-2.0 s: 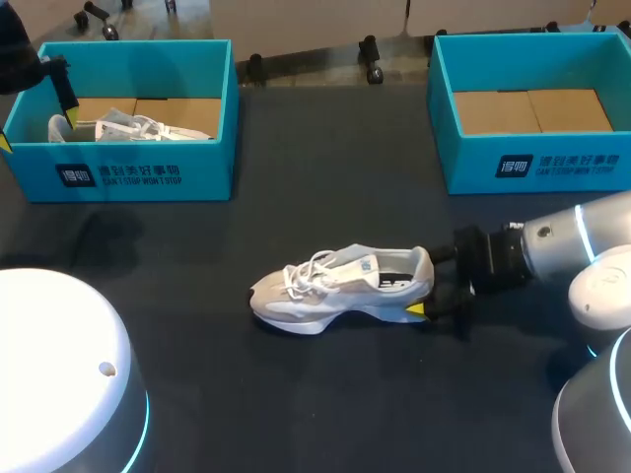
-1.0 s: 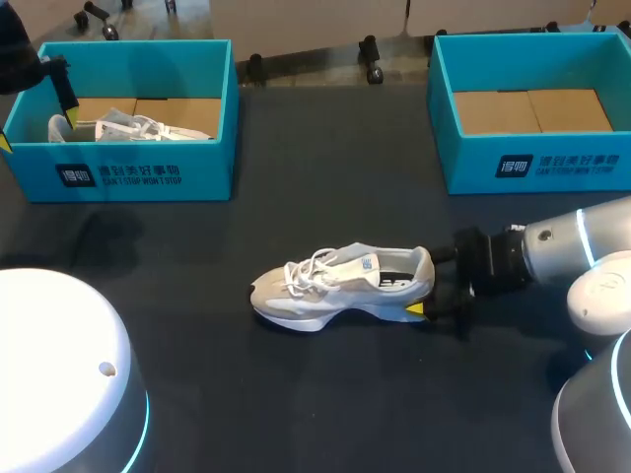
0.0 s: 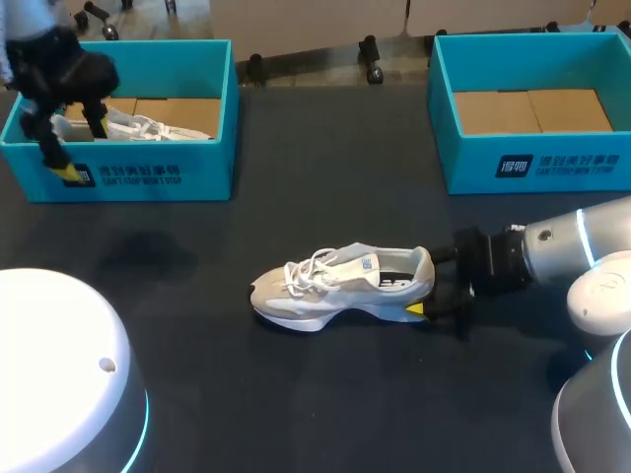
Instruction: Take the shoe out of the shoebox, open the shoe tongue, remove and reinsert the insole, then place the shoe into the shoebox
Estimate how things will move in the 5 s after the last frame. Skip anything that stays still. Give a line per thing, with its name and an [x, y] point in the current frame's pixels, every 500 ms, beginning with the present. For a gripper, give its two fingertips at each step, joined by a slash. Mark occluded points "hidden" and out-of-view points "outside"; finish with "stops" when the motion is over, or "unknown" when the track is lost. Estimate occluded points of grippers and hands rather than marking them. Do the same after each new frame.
robot's left gripper: [102, 142]/[78, 179] [141, 176]/[150, 215] [180, 191]/[195, 228] [184, 190]/[209, 223] [218, 215]/[266, 234] [257, 241]/[310, 252] [286, 248]/[340, 257] [291, 247]/[345, 256] [314, 257]/[368, 267] [334, 249]/[386, 262] [342, 252]/[392, 266]

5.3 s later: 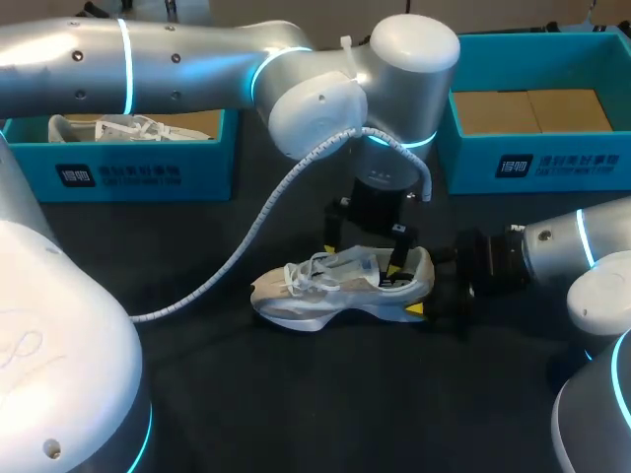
robot's left gripper: [335, 257]/[385, 271] [320, 260]/[370, 271] [307, 261]/[352, 270] [321, 268]/[328, 269] [300, 259]/[303, 260] [277, 274]/[280, 275] [265, 282]/[282, 285] [246, 278]/[293, 284] [261, 251]/[310, 267] [298, 223]/[337, 253] [332, 213]/[345, 228]

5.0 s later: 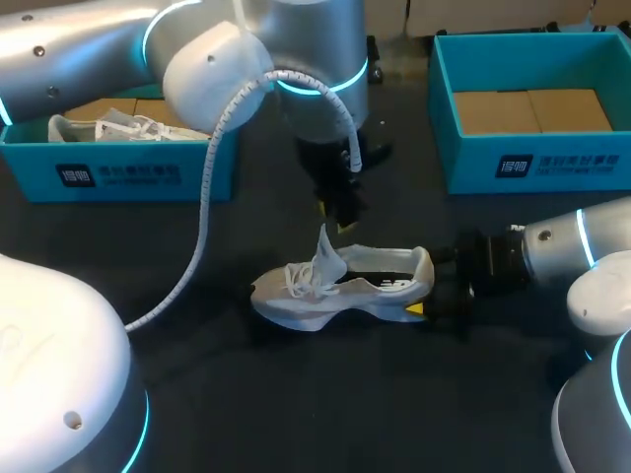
robot's left gripper: [332, 213]/[345, 228] [358, 232]/[359, 233] [363, 235]/[364, 236] [364, 243]/[364, 244] [372, 254]/[372, 254] [383, 270]/[383, 271] [381, 281]/[381, 281] [376, 293]/[376, 293] [376, 294]/[375, 300] [380, 285]/[376, 307] [377, 285]/[375, 303]

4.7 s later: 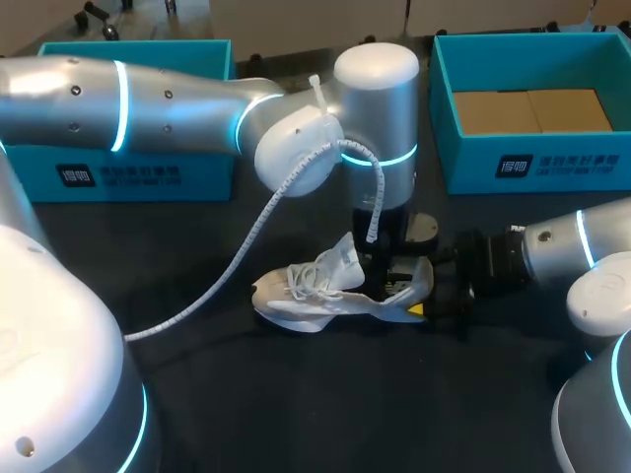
blue and black insole: [345, 293] [345, 293] [345, 293] [345, 293] [343, 289] [342, 282] [348, 278] [353, 276] [357, 277] stops
robot's left gripper: [380, 285]/[377, 306] [375, 282]/[373, 306] [370, 288]/[369, 299] [368, 292]/[367, 294] [358, 287]/[358, 288] [353, 271]/[353, 273] [365, 263]/[365, 264] [380, 264]/[380, 265] [386, 251]/[385, 268] [392, 249]/[390, 270] [396, 262]/[394, 286]

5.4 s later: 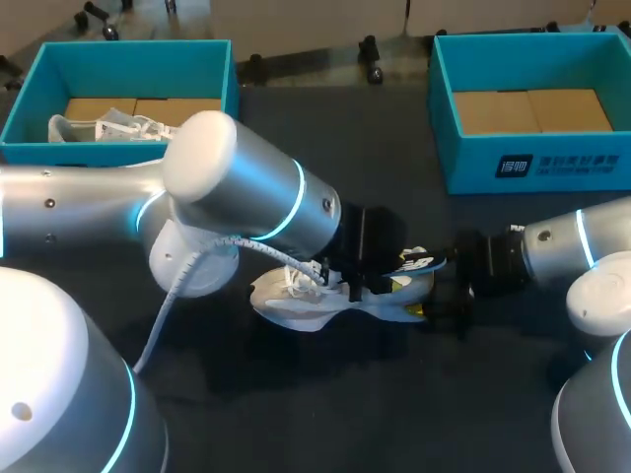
blue and black insole: [362, 279] [362, 278] [363, 276] [379, 266] [405, 235] [410, 206] [419, 179] [425, 162] [422, 151] [411, 148] [400, 145]
robot's left gripper: [398, 262]/[397, 285] [403, 263]/[403, 285] [405, 269]/[405, 272] [416, 249]/[417, 252] [437, 216]/[437, 219] [442, 187]/[442, 190] [456, 150]/[456, 152] [464, 126]/[464, 127] [443, 103]/[443, 103] [425, 108]/[425, 108] [418, 95]/[418, 95]

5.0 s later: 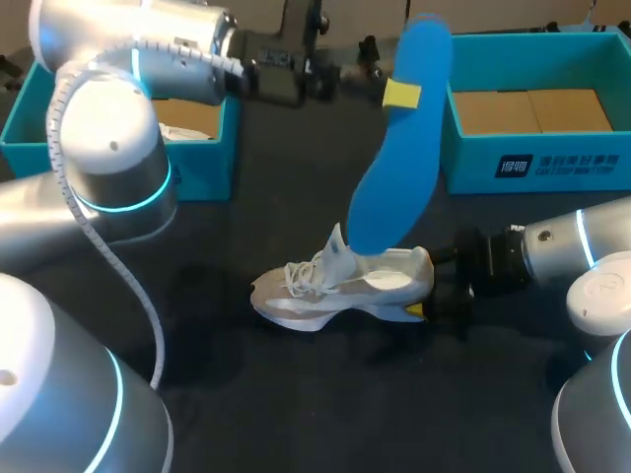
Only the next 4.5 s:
blue and black insole: [400, 145] [401, 113] [398, 105] [383, 130] [379, 147] [377, 157] stops
robot's left gripper: [418, 95]/[418, 95] [417, 49]/[417, 48] [403, 29]/[403, 27] [389, 50]/[388, 48] [380, 68]/[380, 66] [380, 79]/[379, 77] stops
robot's right gripper: [406, 309]/[407, 273] [406, 309]/[407, 273] [406, 309]/[407, 273] [406, 309]/[407, 273] [406, 309]/[407, 273] [406, 309]/[407, 273] [406, 313]/[407, 270] [410, 310]/[412, 267] [419, 308]/[422, 265] [423, 299]/[424, 255]

